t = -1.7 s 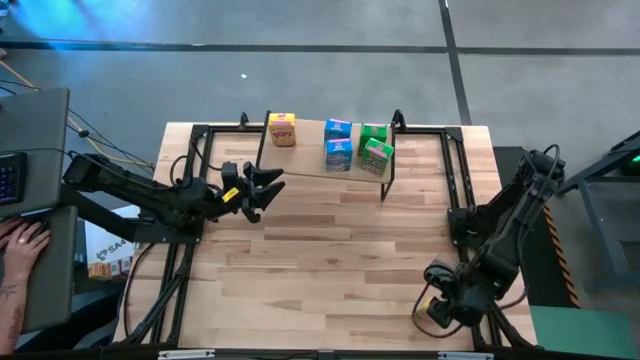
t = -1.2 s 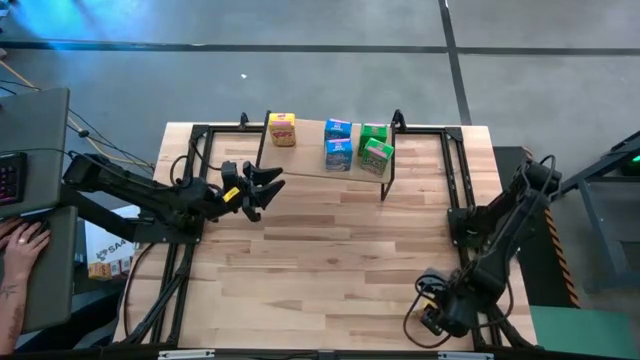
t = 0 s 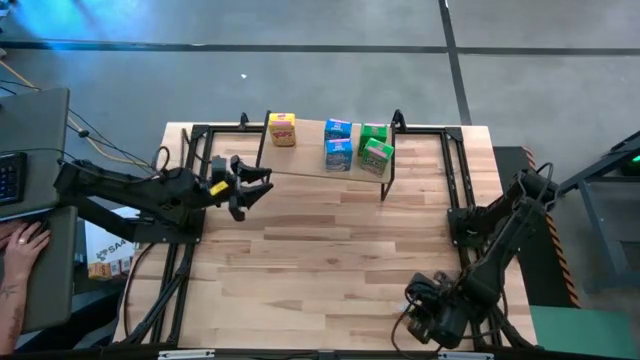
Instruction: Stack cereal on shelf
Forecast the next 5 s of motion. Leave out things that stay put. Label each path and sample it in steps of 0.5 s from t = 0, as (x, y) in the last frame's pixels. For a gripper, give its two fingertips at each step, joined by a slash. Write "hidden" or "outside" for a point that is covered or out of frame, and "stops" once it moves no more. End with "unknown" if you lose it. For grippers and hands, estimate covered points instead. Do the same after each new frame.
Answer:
yellow cereal box: hidden hidden (320, 220) (316, 224) (323, 229) (323, 228) (321, 226) (319, 224) (294, 181) (279, 154) (280, 151)
robot's left gripper: (273, 172)/(274, 185) (259, 169)/(262, 183) (274, 186)/(274, 202) (306, 210)/(302, 227) (315, 222)/(312, 240) (316, 224)/(312, 243) (321, 225)/(317, 241) (317, 226)/(315, 235) (290, 184)/(290, 193) (277, 155)/(281, 162) (275, 156)/(282, 161)
robot's right gripper: (413, 314)/(416, 308) (355, 261)/(358, 253) (324, 219)/(327, 212) (322, 226)/(324, 219) (324, 231)/(326, 224) (321, 230)/(323, 223) (319, 229)/(321, 222) (324, 228)/(327, 218) (358, 228)/(364, 214) (355, 225)/(363, 215) (354, 220)/(364, 209)

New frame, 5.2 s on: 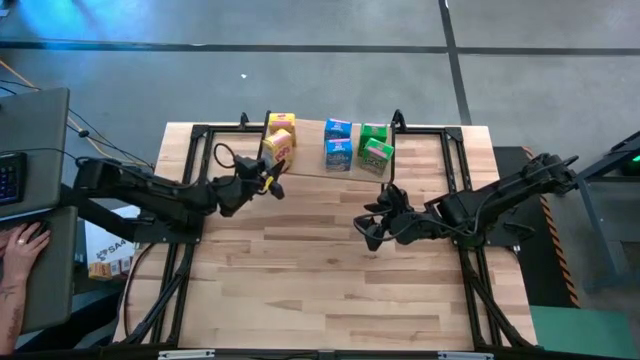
robot's left gripper: (277, 156)/(284, 160) (284, 159)/(291, 165) (282, 152)/(291, 160) (280, 149)/(290, 159) (277, 146)/(288, 156) (271, 142)/(283, 153) (266, 138)/(278, 149) (262, 135)/(274, 146) (258, 133)/(269, 144) (255, 139)/(266, 152) (267, 175)/(271, 187)
robot's right gripper: (354, 219)/(364, 208) (355, 219)/(364, 208) (355, 219)/(364, 208) (354, 219)/(364, 209) (354, 219)/(364, 209) (354, 219)/(364, 209) (354, 219)/(364, 209) (354, 219)/(364, 209) (354, 219)/(364, 208) (353, 216)/(362, 205) (361, 204)/(370, 193)

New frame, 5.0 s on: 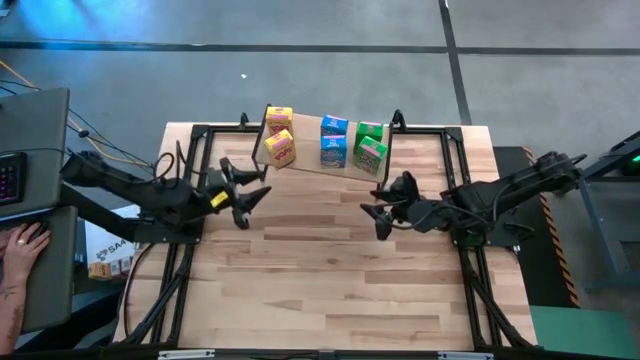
robot's left gripper: (266, 172)/(271, 186) (277, 183)/(277, 183) (278, 170)/(278, 170) (282, 163)/(282, 163) (284, 157)/(284, 157) (283, 161)/(283, 161) (275, 152)/(275, 152) (270, 150)/(270, 150) (272, 155)/(272, 155) (264, 161)/(264, 161) (266, 164)/(266, 164)
robot's right gripper: (360, 205)/(369, 194) (363, 202)/(372, 192) (363, 202)/(373, 191) (364, 203)/(374, 192) (365, 203)/(374, 191) (365, 202)/(375, 191) (365, 200)/(375, 189) (365, 199)/(375, 189) (365, 201)/(375, 191) (386, 207)/(398, 204) (369, 210)/(370, 210)

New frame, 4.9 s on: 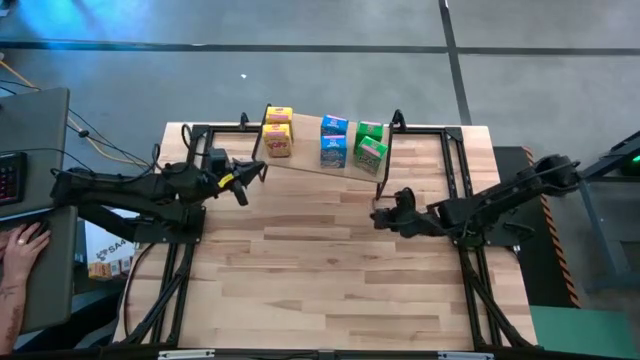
robot's left gripper: (265, 163)/(265, 163) (268, 171)/(268, 171) (269, 175)/(269, 175) (269, 175)/(269, 175) (268, 174)/(268, 174) (269, 174)/(269, 174) (272, 176)/(272, 176) (274, 176)/(274, 176) (275, 178)/(275, 178) (268, 181)/(268, 181) (258, 182)/(258, 182)
robot's right gripper: (371, 216)/(372, 217) (372, 194)/(372, 194) (374, 188)/(374, 188) (374, 187)/(374, 187) (377, 186)/(377, 186) (379, 181)/(379, 181) (380, 178)/(380, 178) (379, 180)/(379, 180) (382, 188)/(382, 188) (381, 182)/(381, 182) (380, 182)/(380, 182)

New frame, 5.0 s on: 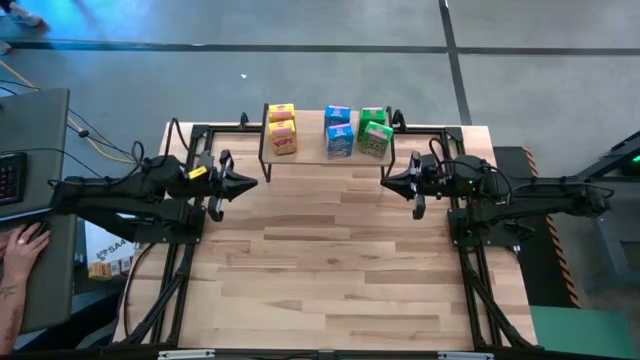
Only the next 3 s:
robot's left gripper: (258, 182)/(258, 182) (250, 190)/(250, 190) (247, 198)/(247, 198) (251, 207)/(251, 207) stops
robot's right gripper: (380, 182)/(380, 182) (380, 182)/(380, 182) (380, 184)/(380, 184) (380, 185)/(380, 185) (383, 199)/(383, 199) (400, 205)/(400, 205) (401, 198)/(401, 198)

